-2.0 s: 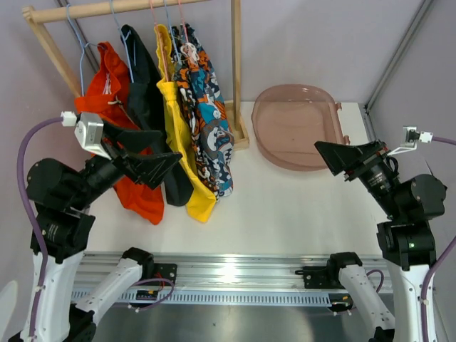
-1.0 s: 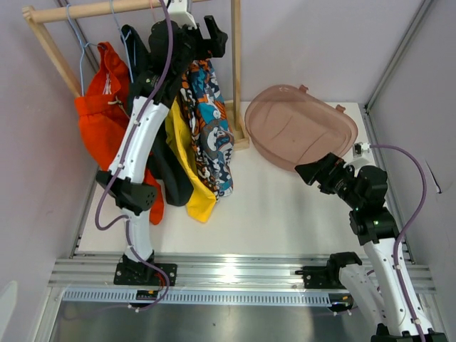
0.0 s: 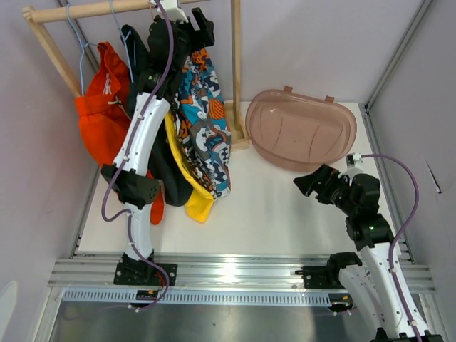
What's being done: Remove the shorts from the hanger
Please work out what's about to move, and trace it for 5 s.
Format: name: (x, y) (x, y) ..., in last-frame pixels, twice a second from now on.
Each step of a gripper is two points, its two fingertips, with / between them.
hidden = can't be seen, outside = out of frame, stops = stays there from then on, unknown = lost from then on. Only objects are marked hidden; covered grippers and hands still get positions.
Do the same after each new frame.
blue and orange patterned shorts: (206, 118) (208, 118) (209, 118) (209, 118) (216, 122) (208, 119) (200, 114) (201, 121) (200, 130) (206, 137) (207, 141)
orange camouflage shorts: (192, 120) (194, 120) (194, 120) (195, 120) (204, 121) (197, 122) (188, 125) (185, 123) (182, 123) (190, 123) (190, 123)
yellow shorts: (184, 134) (184, 134) (184, 134) (184, 134) (187, 134) (183, 136) (177, 137) (174, 137) (168, 137) (175, 137) (175, 137)
dark green shorts: (156, 118) (156, 118) (156, 118) (156, 118) (156, 118) (156, 120) (151, 121) (150, 121) (147, 123) (150, 121) (150, 121)
pink wire hanger: hidden hidden hidden hidden (194, 46) (185, 48) (178, 50) (188, 61) (191, 66) (194, 66) (191, 67)
wooden clothes rack: (146, 77) (146, 77) (146, 77) (146, 77) (146, 77) (150, 80) (155, 84) stops
robot's left gripper: (188, 28)/(211, 24) (179, 21)/(203, 16) (180, 30)/(202, 26) (178, 28)/(199, 23) (184, 20)/(186, 20) (185, 22)/(185, 22) (171, 18)/(171, 18) (186, 35)/(186, 35) (187, 39)/(187, 39) (190, 40)/(190, 40) (189, 45)/(189, 45)
robot's right gripper: (295, 179)/(312, 185) (295, 182)/(312, 188) (295, 184)/(313, 189) (295, 185)/(313, 190) (294, 187)/(312, 193) (295, 186)/(312, 192) (295, 180)/(313, 185) (296, 174)/(313, 176) (233, 143)/(257, 134) (161, 180)/(192, 162) (162, 179)/(191, 164)

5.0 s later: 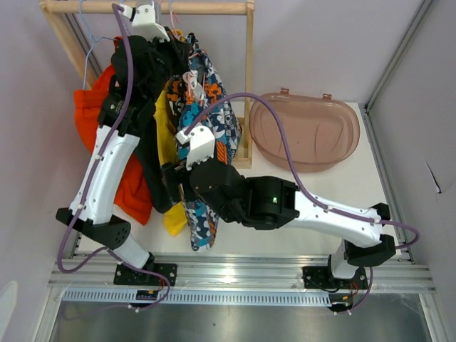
blue and orange patterned shorts: (207, 141) (200, 130) (191, 136) (213, 142) (290, 115) (322, 114) (314, 132) (309, 144) stops
pink wire hanger: (191, 68) (182, 71) (162, 80) (156, 104) (153, 168) (158, 165) (166, 143) (180, 106) (200, 72) (215, 61) (208, 62)
robot's left gripper: (188, 45)/(188, 45) (175, 42)/(175, 42) (154, 29)/(154, 29) (170, 65)/(170, 65) (159, 120)/(159, 120) (173, 116)/(173, 116) (177, 99)/(177, 99) (186, 63)/(186, 63) (203, 28)/(203, 28) (216, 23)/(216, 23) (194, 29)/(213, 28)
robot's right gripper: (165, 178)/(190, 165) (190, 184)/(190, 184) (190, 244)/(190, 244) (205, 205)/(205, 205) (330, 56)/(330, 56) (364, 16)/(364, 16) (313, 71)/(313, 71) (288, 125)/(312, 129) (287, 154)/(311, 158) (274, 175)/(297, 176) (268, 179)/(291, 179)

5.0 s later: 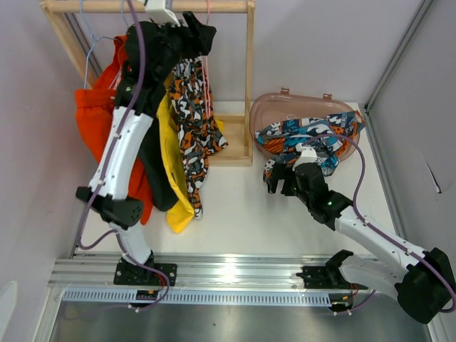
orange camouflage shorts: (196, 125) (196, 125) (196, 125) (196, 124) (194, 122) (192, 115) (190, 111) (190, 114) (194, 121) (207, 138) (215, 147)
pink wire hanger: (207, 63) (216, 58) (215, 59) (217, 57) (214, 60) (217, 59) (211, 60) (212, 59) (221, 58) (231, 58) (222, 57)
blue wire hanger: (176, 51) (176, 51) (176, 51) (177, 52) (182, 53) (183, 50) (179, 49) (178, 58) (174, 65) (171, 77) (155, 127)
robot's left gripper: (194, 29)/(213, 28) (152, 35)/(166, 33) (162, 60)/(182, 59) (173, 48)/(187, 48) (181, 56)/(187, 56) (187, 44)/(187, 44) (181, 43)/(181, 43) (178, 55)/(178, 55) (172, 60)/(172, 60) (171, 57)/(171, 57) (158, 118)/(158, 118)
robot's right gripper: (268, 179)/(291, 179) (262, 183)/(286, 182) (264, 185)/(288, 184) (265, 187)/(289, 187) (266, 188)/(290, 188) (264, 191)/(288, 189) (176, 162)/(206, 145) (138, 168)/(166, 151) (165, 182)/(165, 182) (182, 231)/(182, 231) (220, 145)/(220, 145)

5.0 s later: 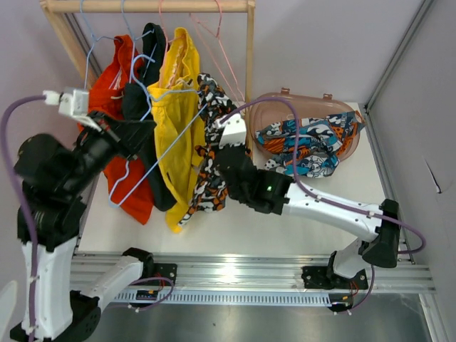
orange camouflage shorts: (216, 148) (228, 152) (264, 156) (287, 142) (319, 110) (307, 130) (304, 133) stops
blue wire hanger: (153, 132) (154, 137) (189, 211) (184, 225) (154, 187) (162, 147) (175, 95) (187, 59) (193, 64) (200, 61) (206, 61)
robot's left gripper: (156, 120)/(156, 120) (152, 120)/(152, 120) (190, 210)/(190, 210) (174, 225)/(174, 225) (145, 185)/(145, 185) (165, 141)/(165, 141) (174, 70)/(174, 70) (188, 42)/(188, 42) (193, 54)/(193, 54) (170, 51)/(189, 52) (149, 51)/(166, 49)
robot's right gripper: (222, 142)/(222, 142) (253, 163)/(253, 163) (296, 104)/(296, 104) (337, 71)/(337, 71) (395, 25)/(395, 25) (327, 95)/(329, 95) (293, 120)/(316, 125) (282, 155)/(306, 158) (283, 157)/(307, 161) (281, 162)/(305, 165) (283, 167)/(308, 169)

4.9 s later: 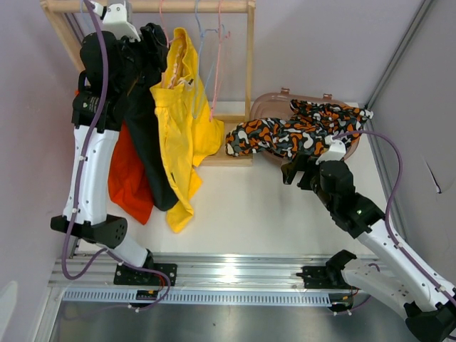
orange camouflage shorts: (303, 134) (303, 134) (303, 134) (303, 134) (303, 134) (303, 134) (303, 134) (305, 134) (310, 134) (313, 134) (313, 135)
yellow shorts: (183, 128) (183, 128) (187, 126) (180, 124) (179, 133) (181, 125) (205, 158) (216, 177) (237, 170) (285, 135) (293, 142)
pink wire hanger: (219, 61) (227, 57) (223, 60) (227, 59) (222, 61) (220, 61) (229, 57) (220, 57) (231, 58) (225, 60) (215, 65)
pink wire hanger: (166, 51) (166, 51) (172, 51) (165, 51) (164, 65) (158, 77) (153, 101) (160, 147) (157, 130) (163, 122) (167, 108)
robot's left gripper: (147, 50)/(166, 49) (167, 59)/(177, 58) (173, 59)/(173, 59) (163, 55)/(163, 55) (165, 71)/(165, 71) (156, 77)/(156, 77) (155, 81)/(155, 81) (166, 131)/(166, 131) (153, 119)/(153, 119) (163, 113)/(163, 113) (168, 100)/(168, 100)
robot's right gripper: (283, 166)/(308, 169) (283, 170)/(307, 172) (282, 171)/(307, 174) (251, 178)/(276, 171) (140, 174)/(170, 159) (150, 162)/(154, 160) (201, 233)/(201, 233) (215, 171)/(215, 171) (254, 138)/(254, 138) (352, 42)/(352, 42) (309, 92)/(321, 95)

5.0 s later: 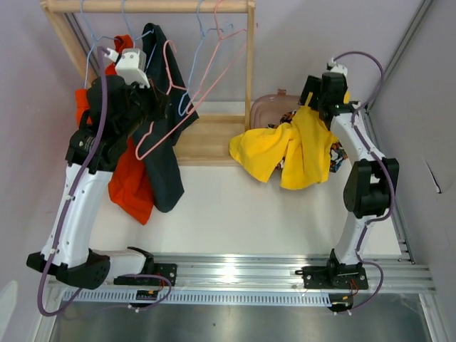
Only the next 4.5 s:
dark green shorts: (158, 118) (158, 118) (158, 118) (158, 118) (158, 118) (158, 118) (159, 118) (161, 118) (160, 119) (151, 137)
pink wire hanger: (214, 66) (203, 44) (208, 43) (213, 55) (222, 58) (228, 59) (228, 61) stops
blue wire hanger: (203, 61) (194, 43) (199, 44) (202, 54) (202, 56) (207, 61) (214, 61) (215, 60) stops
pink wire hanger: (167, 107) (160, 68) (183, 59) (184, 63) (182, 59) (185, 60) (189, 59) stops
blue wire hanger: (138, 46) (138, 46) (138, 46) (138, 46) (138, 46) (138, 46) (138, 46) (139, 46) (140, 46) (138, 58)
robot's left gripper: (167, 97)/(167, 97) (159, 53)/(159, 53) (178, 49)/(178, 49) (168, 76)/(189, 75) (114, 69)/(144, 66) (122, 56)/(148, 53) (130, 61)/(145, 58) (137, 61)/(137, 61) (138, 58)/(138, 58) (131, 51)/(131, 51)
robot's right gripper: (304, 98)/(326, 104) (310, 132)/(333, 141) (313, 146)/(336, 155) (311, 151)/(334, 160) (313, 158)/(336, 167) (311, 163)/(334, 171) (311, 164)/(334, 172) (311, 165)/(334, 173) (301, 160)/(324, 163) (193, 165)/(218, 146)

